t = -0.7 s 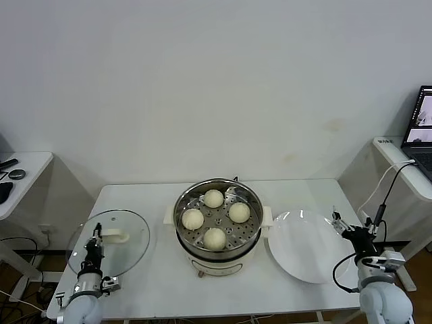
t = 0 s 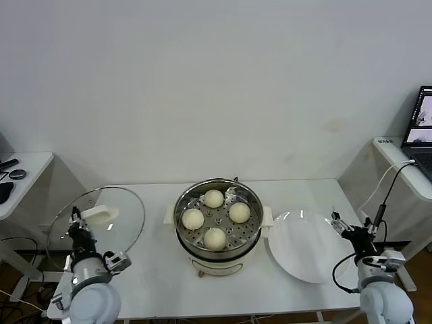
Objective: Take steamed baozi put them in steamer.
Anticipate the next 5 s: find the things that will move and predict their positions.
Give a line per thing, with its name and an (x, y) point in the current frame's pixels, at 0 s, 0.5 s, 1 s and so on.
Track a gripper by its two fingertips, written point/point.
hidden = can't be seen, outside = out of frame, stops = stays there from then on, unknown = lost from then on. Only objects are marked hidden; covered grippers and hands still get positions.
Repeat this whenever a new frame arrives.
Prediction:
glass lid with white handle: (96, 229) (138, 222) (180, 215) (215, 209) (218, 213) stops
robot's left gripper: (73, 208)/(75, 210) (124, 192)/(126, 194) (178, 182)/(179, 184) (203, 183)/(203, 185) (210, 187)/(210, 190) (212, 190)/(213, 192) (211, 188)/(211, 190) (210, 186)/(210, 189) (210, 184)/(211, 186) (210, 187)/(210, 190) (209, 190)/(210, 192)
robot's right gripper: (365, 210)/(339, 204) (365, 215)/(339, 209) (369, 222)/(342, 215) (370, 223)/(344, 217) stops

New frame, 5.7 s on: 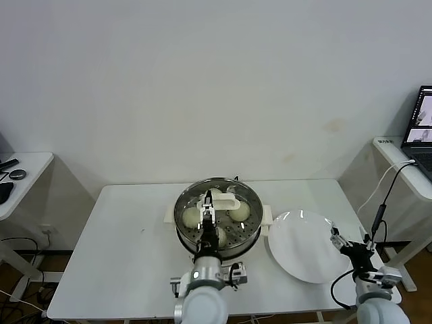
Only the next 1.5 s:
robot's left gripper: (211, 191)/(215, 209) (177, 192)/(191, 212) (130, 214)/(161, 226) (121, 248)/(153, 252)
robot's right gripper: (365, 226)/(339, 220) (354, 226)/(327, 222) (334, 235)/(308, 233) (339, 245)/(312, 244)

